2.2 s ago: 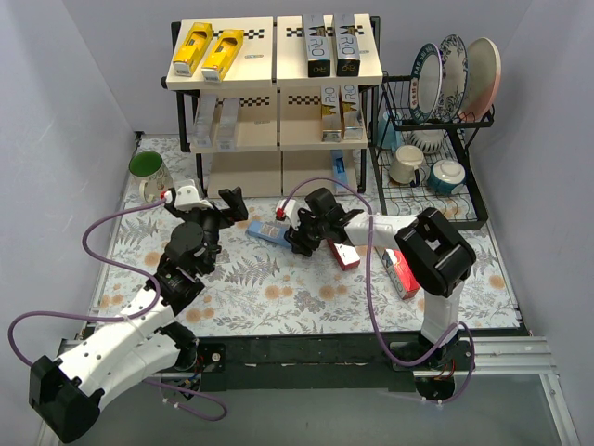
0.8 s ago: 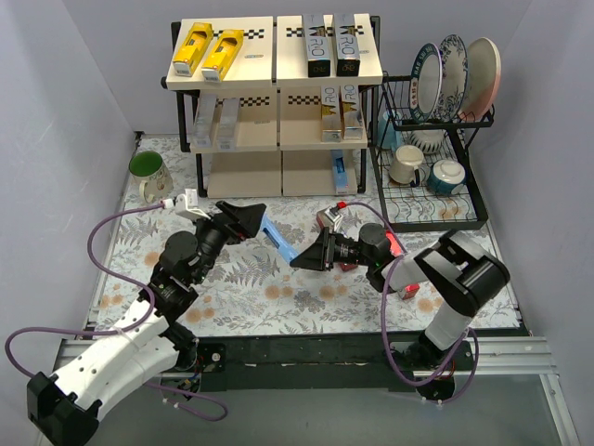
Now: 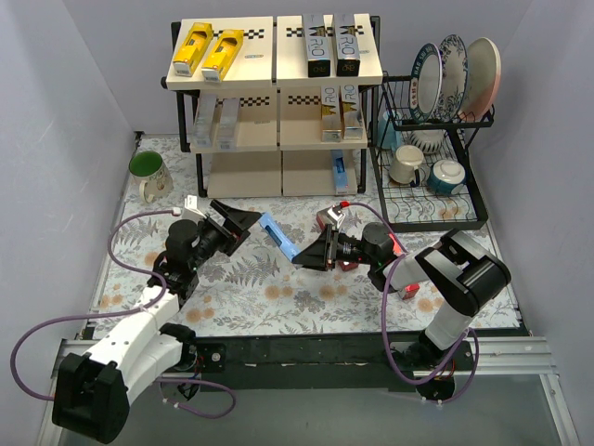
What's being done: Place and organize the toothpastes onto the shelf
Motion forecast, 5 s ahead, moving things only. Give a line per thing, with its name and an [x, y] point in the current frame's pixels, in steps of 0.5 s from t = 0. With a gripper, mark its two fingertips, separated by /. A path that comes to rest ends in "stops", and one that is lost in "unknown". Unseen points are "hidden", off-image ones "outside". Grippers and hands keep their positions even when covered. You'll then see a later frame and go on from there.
blue toothpaste box: [280, 238] [280, 237] [279, 236] [278, 233] [278, 230] [274, 229] [269, 230] [268, 232] [271, 232] [275, 230] [276, 230]
robot's left gripper: [249, 232]/[260, 213] [256, 232]/[267, 214] [266, 227]/[274, 213] [269, 223]/[274, 214] [267, 220]/[271, 212] [256, 216]/[263, 207] [251, 224]/[258, 213] [251, 224]/[257, 212] [250, 229]/[257, 218] [255, 225]/[261, 214] [257, 225]/[263, 215]
robot's right gripper: [292, 259]/[294, 261] [291, 256]/[293, 260] [289, 255]/[290, 258] [289, 255]/[290, 258] [290, 255]/[291, 256] [293, 249]/[300, 236] [284, 264]/[300, 237] [278, 263]/[292, 240] [292, 262]/[290, 249] [288, 257]/[290, 244] [290, 243]/[307, 226]

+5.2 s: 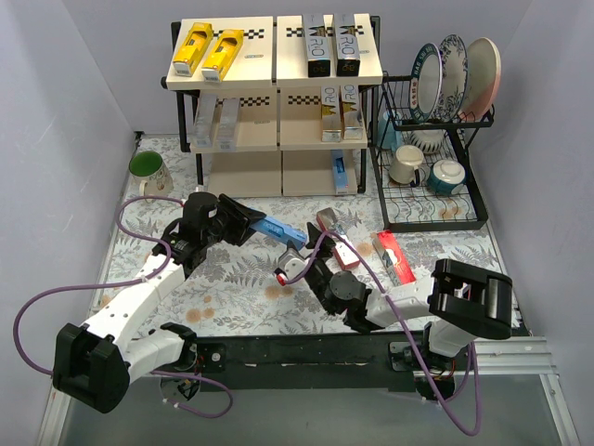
blue toothpaste box: [277, 230] [278, 230] [275, 229] [272, 229] [282, 211] [293, 194] [304, 176] [306, 175] [307, 174] [308, 174] [312, 172]
robot's left gripper: [259, 226]/[264, 215] [258, 225]/[264, 214] [258, 225]/[264, 214] [253, 224]/[261, 211] [199, 193]/[224, 173] [174, 202]/[205, 187] stops
robot's right gripper: [288, 239]/[307, 222] [283, 243]/[299, 225] [280, 242]/[291, 228] [281, 239]/[289, 229] [275, 253]/[281, 241] [292, 220]/[302, 213] [304, 194]/[315, 192] [306, 185]/[319, 184] [303, 189]/[321, 188] [307, 191]/[318, 190] [311, 182]/[323, 181]

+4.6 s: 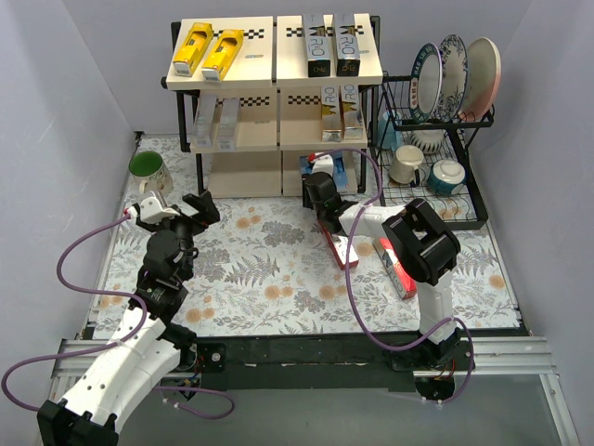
robot's left gripper: [175, 204]/[207, 190] [175, 204]/[207, 190] [176, 204]/[208, 191] [181, 205]/[213, 193] [208, 215]/[238, 205] [230, 229]/[258, 221] [265, 245]/[294, 237] [313, 243]/[345, 235] [321, 253]/[351, 248] [306, 260]/[322, 258] [263, 239]/[279, 235]
robot's right gripper: [308, 191]/[320, 189] [311, 181]/[322, 180] [306, 182]/[326, 180] [314, 194]/[337, 191] [327, 236]/[348, 232] [301, 270]/[317, 264] [315, 239]/[338, 234] [374, 222]/[406, 223] [386, 225]/[419, 228] [384, 225]/[416, 227] [379, 226]/[411, 226]

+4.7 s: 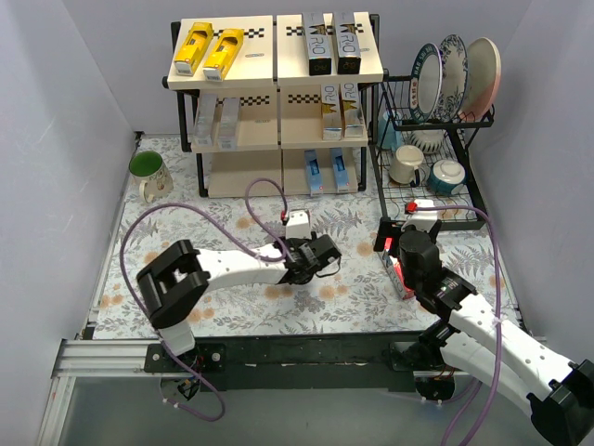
red and silver toothpaste box: hidden [241, 180] [241, 181] [243, 186] [244, 192] [244, 196] [244, 196] [245, 192] [248, 180] [250, 173] [250, 173]
robot's left gripper: [292, 260]/[308, 257] [240, 214]/[255, 210] [230, 198]/[245, 196] [232, 199]/[247, 198] [225, 195]/[250, 189] [221, 220]/[241, 203] [229, 233]/[242, 214] [239, 229]/[249, 211] [245, 208]/[254, 191] [241, 211]/[250, 192] [241, 211]/[247, 191]

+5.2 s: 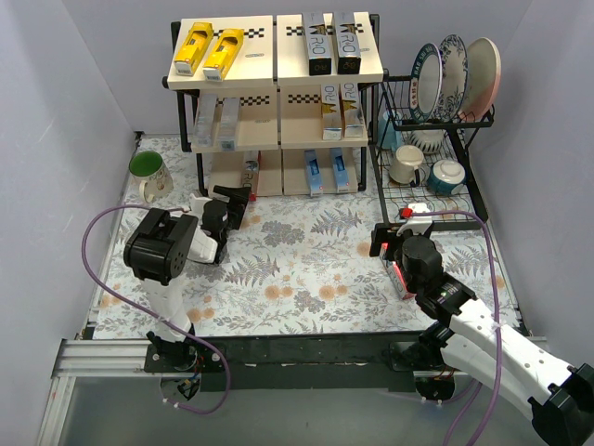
red and silver toothpaste box: [250, 173] [246, 173] [233, 173] [218, 173] [215, 174] stops
red and silver toothpaste box: [396, 265] [396, 265] [396, 265] [396, 265] [396, 265] [396, 265] [396, 265] [396, 265] [395, 266] [397, 265] [371, 267]
robot's left gripper: [242, 206]/[248, 188] [246, 198]/[248, 187] [227, 198]/[228, 189] [218, 199]/[219, 188] [210, 200]/[210, 188] [201, 207]/[206, 183] [189, 202]/[210, 182] [196, 212]/[227, 210] [195, 210]/[226, 208] [197, 210]/[228, 209] [200, 210]/[231, 210]
robot's right gripper: [374, 231]/[404, 228] [373, 231]/[404, 228] [372, 232]/[403, 229] [371, 233]/[401, 230] [369, 236]/[399, 232] [367, 238]/[397, 233] [367, 248]/[398, 245] [376, 254]/[407, 250] [371, 254]/[400, 249] [371, 256]/[397, 251] [368, 260]/[391, 256]

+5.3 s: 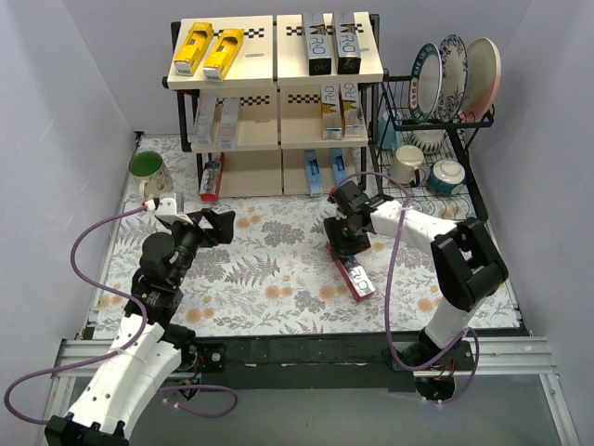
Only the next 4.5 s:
red and silver toothpaste box: [351, 269] [331, 254] [326, 252] [315, 250] [310, 249] [311, 249] [311, 249] [312, 249] [301, 238] [279, 215]
robot's left gripper: [202, 212]/[233, 211] [205, 212]/[236, 212] [209, 215]/[239, 213] [214, 220]/[243, 217] [251, 236]/[278, 233] [272, 244]/[302, 243] [281, 249]/[312, 252] [289, 255]/[319, 261] [294, 260]/[310, 263] [275, 241]/[290, 242]
robot's right gripper: [334, 258]/[351, 254] [325, 237]/[349, 234] [328, 281]/[349, 275] [292, 276]/[310, 266] [328, 248]/[354, 239] [355, 238]/[386, 233] [360, 241]/[392, 236] [365, 242]/[397, 238] stops

